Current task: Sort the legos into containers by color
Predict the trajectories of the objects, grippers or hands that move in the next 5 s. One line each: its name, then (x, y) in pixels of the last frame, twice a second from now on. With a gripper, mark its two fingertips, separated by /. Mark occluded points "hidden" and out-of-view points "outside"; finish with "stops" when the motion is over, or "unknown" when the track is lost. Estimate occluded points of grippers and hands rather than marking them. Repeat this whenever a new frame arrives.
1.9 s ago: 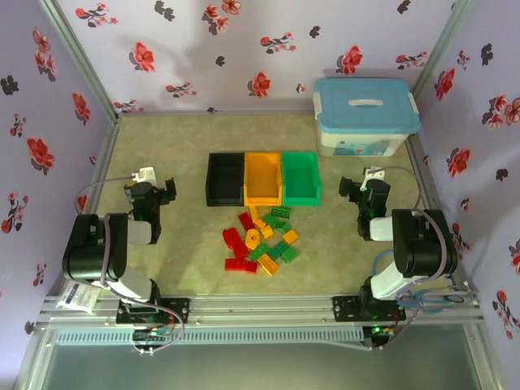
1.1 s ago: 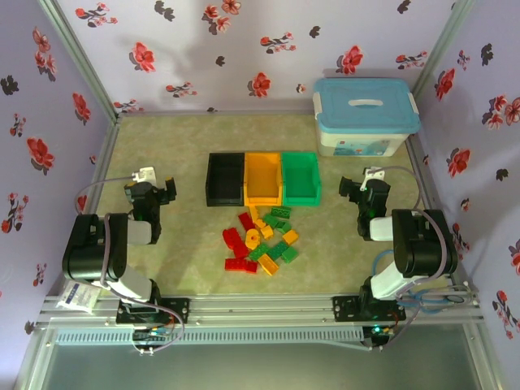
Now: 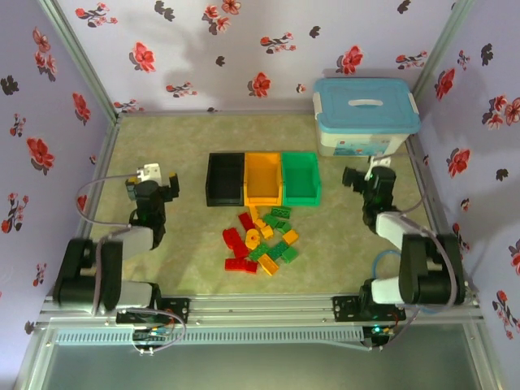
red curved lego: (228, 239) (228, 239) (228, 239) (228, 239) (228, 239) (228, 242) (225, 243) (220, 245) (218, 244) (220, 226) (228, 200)
robot's left gripper: (138, 178)/(168, 174) (141, 177)/(171, 167) (200, 220)/(224, 218) (218, 236)/(235, 234) (224, 237)/(236, 235) (218, 240)/(231, 238) (214, 239)/(227, 236) (212, 239)/(224, 236) (213, 241)/(220, 239) (214, 210)/(220, 209) (220, 170)/(226, 169)
robot's right gripper: (352, 169)/(380, 174) (341, 165)/(365, 179) (316, 194)/(340, 201) (314, 203)/(335, 209) (313, 201)/(333, 207) (314, 198)/(334, 205) (313, 198)/(333, 204) (312, 196)/(332, 202) (311, 195)/(330, 201) (312, 196)/(330, 203) (315, 201)/(334, 207)

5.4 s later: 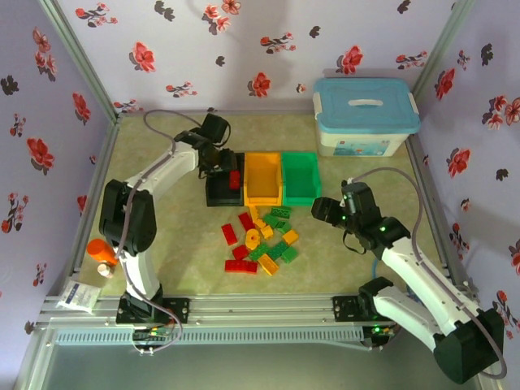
red curved lego: (235, 180) (227, 175) (227, 175) (227, 175) (227, 175) hidden hidden (226, 174) stops
red rectangular lego: (229, 234) (229, 234) (229, 234) (229, 234) (232, 234) (229, 203) (227, 188) stops
yellow round lego: (253, 239) (253, 239) (253, 239) (253, 239) (253, 239) (253, 239) (253, 239) (253, 239) (253, 239) (253, 239) (260, 223)
robot's left gripper: (218, 167)/(231, 165) (203, 186)/(217, 184) (179, 225)/(192, 221) (173, 232)/(187, 227) (174, 235)/(187, 230) (175, 235)/(188, 231) (177, 234)/(190, 230) (202, 233)/(220, 233) (244, 232)/(262, 236) (251, 236)/(265, 240) (260, 214)/(271, 217)
robot's right gripper: (317, 205)/(336, 211) (292, 205)/(312, 205) (241, 221)/(258, 214) (227, 236)/(241, 229) (226, 238)/(238, 231) (218, 208)/(225, 205) (220, 178)/(229, 175) (229, 168)/(249, 161) (292, 205)/(315, 201) (308, 231)/(330, 230) (304, 236)/(324, 236)

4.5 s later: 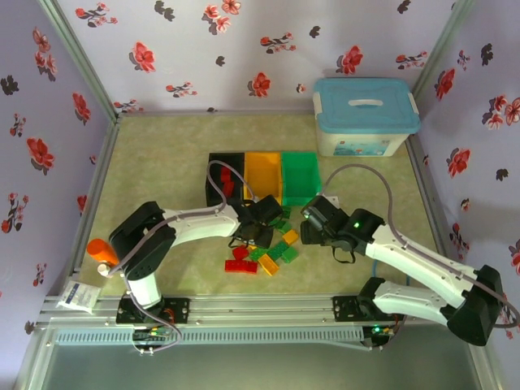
yellow round lego: (253, 239) (260, 223) (262, 184) (263, 178) (264, 174) (264, 174) (264, 174) (264, 174) (264, 174) hidden hidden
green square lego: (289, 254) (289, 254) (289, 254) hidden hidden hidden hidden (297, 174) stops
robot's left gripper: (250, 236)/(265, 240) (257, 220)/(268, 224) (257, 172)/(274, 176) (236, 182)/(258, 186) (204, 224)/(225, 224) (220, 235)/(241, 237) (244, 253)/(264, 260) (263, 256)/(282, 264) (263, 262)/(281, 271) (265, 264)/(273, 268) (263, 191)/(270, 193)
robot's right gripper: (308, 231)/(331, 230) (303, 236)/(324, 235) (297, 239)/(318, 238) (285, 255)/(304, 251) (285, 257)/(294, 254) (290, 195)/(300, 194) (291, 168)/(314, 167) (302, 179)/(327, 179) (310, 202)/(334, 203) (311, 201)/(334, 203) (316, 197)/(339, 201)

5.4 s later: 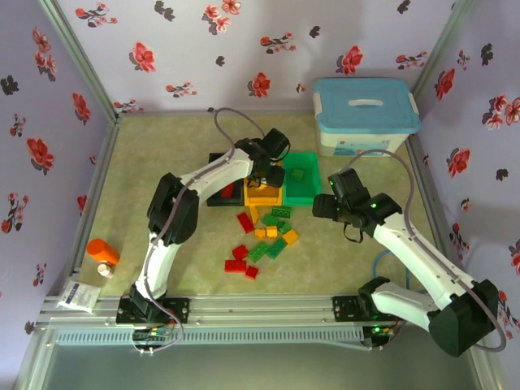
yellow square lego: (290, 237) (290, 237) (290, 237) (290, 237) hidden hidden (271, 180) stops
robot's left gripper: (260, 177)/(276, 180) (234, 167)/(256, 170) (201, 227)/(220, 226) (199, 231)/(217, 230) (214, 244)/(233, 246) (226, 241)/(246, 246) (257, 224)/(275, 228) (253, 230)/(269, 234) (253, 231)/(264, 233) (253, 203)/(261, 204) (253, 175)/(262, 176)
robot's right gripper: (320, 205)/(343, 209) (300, 225)/(323, 223) (283, 238)/(301, 233) (286, 233)/(297, 231) (265, 175)/(276, 173) (257, 169)/(279, 163) (292, 189)/(317, 185) (311, 208)/(335, 207) (309, 208)/(333, 207) (309, 206)/(332, 206) (309, 211)/(332, 212)

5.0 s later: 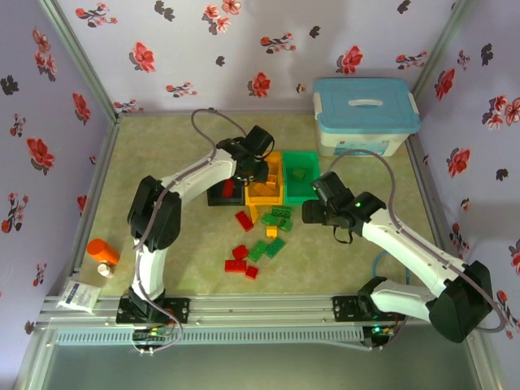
yellow square lego: (271, 232) (271, 232) (271, 232) hidden hidden hidden hidden (265, 184) stops
robot's left gripper: (253, 175)/(262, 176) (243, 167)/(258, 168) (207, 216)/(222, 215) (201, 224)/(216, 223) (199, 222)/(214, 221) (203, 235)/(218, 235) (206, 236)/(223, 236) (229, 221)/(248, 221) (236, 217)/(251, 217) (228, 222)/(237, 221) (210, 179)/(218, 177)
robot's right gripper: (310, 211)/(332, 212) (294, 215)/(316, 214) (264, 227)/(282, 224) (264, 235)/(276, 233) (256, 213)/(264, 212) (258, 184)/(266, 183) (258, 186)/(279, 181) (275, 192)/(297, 189) (290, 192)/(312, 191) (290, 192)/(313, 191) (285, 195)/(306, 195)

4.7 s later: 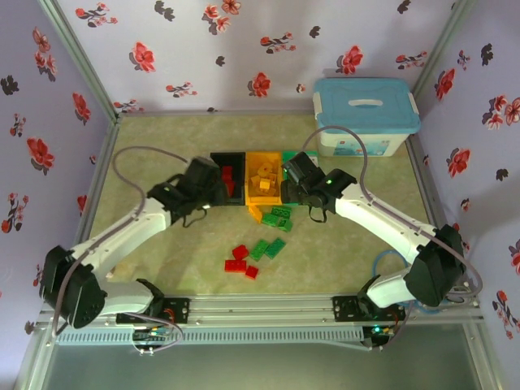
red square lego: (240, 253) (240, 253) (240, 253) hidden hidden hidden (235, 243) hidden hidden hidden hidden
robot's left gripper: (214, 194)/(223, 192) (214, 179)/(223, 178) (212, 175)/(230, 172) (192, 195)/(211, 192) (177, 223)/(196, 218) (176, 225)/(194, 219) (175, 226)/(194, 220) (175, 226)/(194, 221) (174, 226)/(192, 220) (176, 234)/(194, 229) (189, 241)/(208, 238)
robot's right gripper: (289, 191)/(312, 191) (281, 206)/(302, 205) (261, 223)/(282, 217) (238, 256)/(256, 242) (233, 261)/(249, 250) (230, 254)/(241, 247) (230, 243)/(247, 234) (228, 246)/(244, 239) (226, 231)/(234, 228) (221, 179)/(229, 177) (219, 185)/(237, 179)

